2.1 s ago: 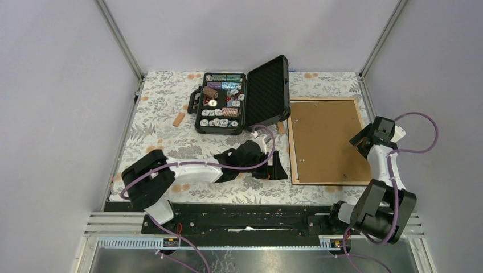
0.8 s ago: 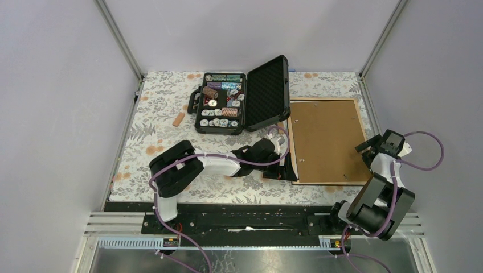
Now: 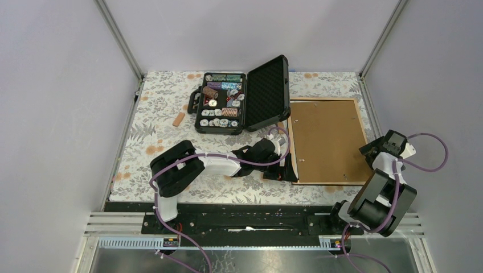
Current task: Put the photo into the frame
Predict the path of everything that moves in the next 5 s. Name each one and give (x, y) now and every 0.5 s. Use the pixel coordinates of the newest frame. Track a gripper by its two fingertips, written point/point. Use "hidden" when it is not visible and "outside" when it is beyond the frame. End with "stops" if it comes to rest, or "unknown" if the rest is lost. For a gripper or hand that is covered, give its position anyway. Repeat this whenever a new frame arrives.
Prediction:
robot's left gripper: (282, 179)/(297, 180) (283, 181)/(298, 181) (286, 180)/(300, 180) (286, 180)/(300, 180) (286, 180)/(300, 180) (286, 179)/(300, 180) (282, 177)/(291, 177) (282, 173)/(288, 173) stops
robot's right gripper: (366, 154)/(377, 173) (362, 152)/(373, 170) (355, 149)/(364, 167) (361, 153)/(372, 172) (361, 153)/(371, 171) (355, 149)/(364, 167) (309, 146)/(324, 158) (316, 158)/(328, 176) (319, 164)/(330, 183) stops

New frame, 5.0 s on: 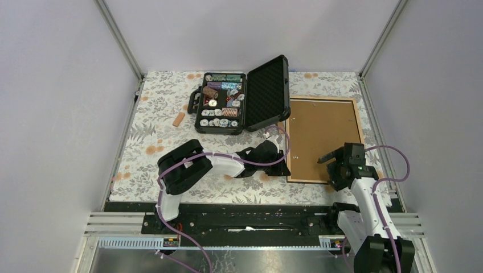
wooden picture frame: (325, 140) (325, 140) (321, 137) (317, 133) (317, 136) (319, 148) (320, 152) (320, 152) (318, 151) (316, 149) (313, 148)
robot's left gripper: (287, 174)/(290, 174) (287, 174)/(289, 174) (287, 174)/(290, 174) (284, 178)/(292, 178) (271, 183)/(285, 184) (266, 171)/(280, 172) (270, 177)/(282, 177) (270, 181)/(281, 180) stops
robot's right gripper: (319, 162)/(328, 180) (319, 162)/(328, 180) (319, 150)/(329, 166) (317, 148)/(329, 163) (309, 153)/(323, 166) (314, 171)/(326, 190) (292, 158)/(308, 167) (284, 164)/(294, 174) (276, 159)/(288, 168) (276, 160)/(291, 167) (276, 160)/(286, 164)

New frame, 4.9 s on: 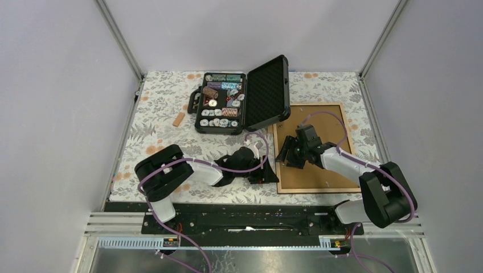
robot's left gripper: (269, 181)/(279, 180) (270, 180)/(277, 179) (277, 180)/(279, 179) (276, 180)/(279, 179) (277, 184)/(280, 183) (278, 185)/(281, 184) (292, 185)/(297, 185) (263, 182)/(275, 184) (256, 179)/(268, 181) (256, 181)/(269, 182) (267, 167)/(277, 164)
robot's right gripper: (276, 160)/(286, 164) (274, 158)/(284, 162) (271, 155)/(278, 158) (272, 156)/(279, 160) (270, 161)/(281, 166) (282, 144)/(297, 151) (291, 146)/(302, 151) (287, 137)/(295, 142) (280, 123)/(287, 128) (276, 120)/(284, 125) (272, 125)/(277, 130)

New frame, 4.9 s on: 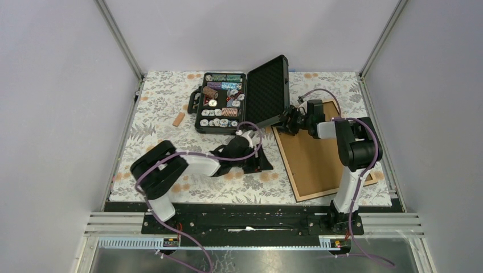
wooden picture frame: (319, 149) (319, 150) (319, 150) (319, 150) (319, 150) (319, 150) (320, 150) (323, 147) (326, 144) (327, 141) (322, 136)
robot's left gripper: (262, 170)/(273, 167) (276, 160)/(284, 157) (280, 158)/(285, 156) (281, 159)/(285, 157) (268, 163)/(276, 161) (252, 151)/(263, 154) (230, 129)/(246, 137) (222, 132)/(240, 139) stops
robot's right gripper: (272, 125)/(277, 129) (278, 127)/(284, 133) (275, 128)/(279, 132) (274, 129)/(278, 134) (285, 125)/(296, 133) (300, 136)/(318, 143) (283, 160)/(296, 162) (285, 164)/(289, 165) (283, 154)/(287, 156) (290, 132)/(292, 135) (287, 122)/(294, 133)

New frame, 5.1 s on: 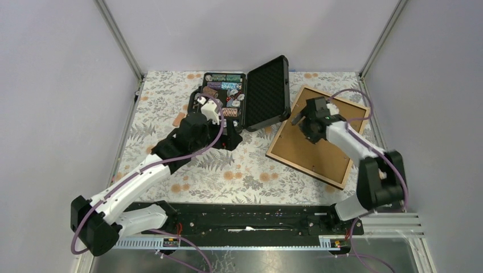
wooden picture frame: (321, 134) (321, 134) (324, 141) (327, 146) (330, 147) stops
robot's left gripper: (224, 134)/(242, 138) (258, 167)/(274, 169) (277, 168)/(292, 167) (272, 156)/(286, 153) (270, 150)/(283, 146) (269, 152)/(281, 148) (273, 153)/(285, 149) stops
robot's right gripper: (294, 124)/(307, 136) (314, 155)/(331, 167) (305, 161)/(320, 174) (287, 171)/(301, 182) (287, 166)/(303, 176) (292, 160)/(306, 168) (282, 158)/(293, 165) (291, 155)/(304, 161) (290, 163)/(301, 169) (286, 166)/(296, 171) (289, 171)/(301, 177)

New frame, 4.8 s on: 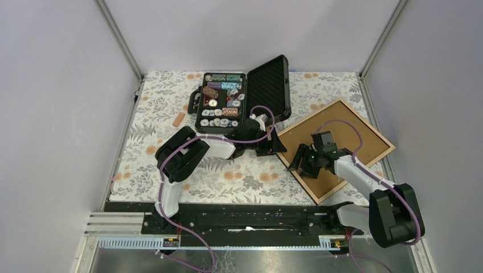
wooden picture frame: (331, 149) (331, 149) (331, 149) (331, 149) (331, 155) (331, 155) (331, 155) (331, 155) (328, 156) stops
robot's left gripper: (274, 153)/(286, 150) (270, 155)/(283, 153) (275, 160)/(287, 158) (278, 158)/(291, 156) (278, 158)/(291, 156) (278, 161)/(291, 159) (269, 161)/(282, 159) (250, 150)/(265, 150) (233, 140)/(249, 140) (233, 143)/(248, 143) (238, 146)/(252, 144)
robot's right gripper: (288, 169)/(299, 175) (292, 161)/(305, 167) (290, 166)/(306, 172) (286, 166)/(300, 172) (283, 168)/(296, 176) (282, 170)/(296, 178) (283, 168)/(298, 175) (285, 180)/(298, 184) (289, 174)/(289, 174) (281, 168)/(289, 171) (280, 181)/(285, 182)

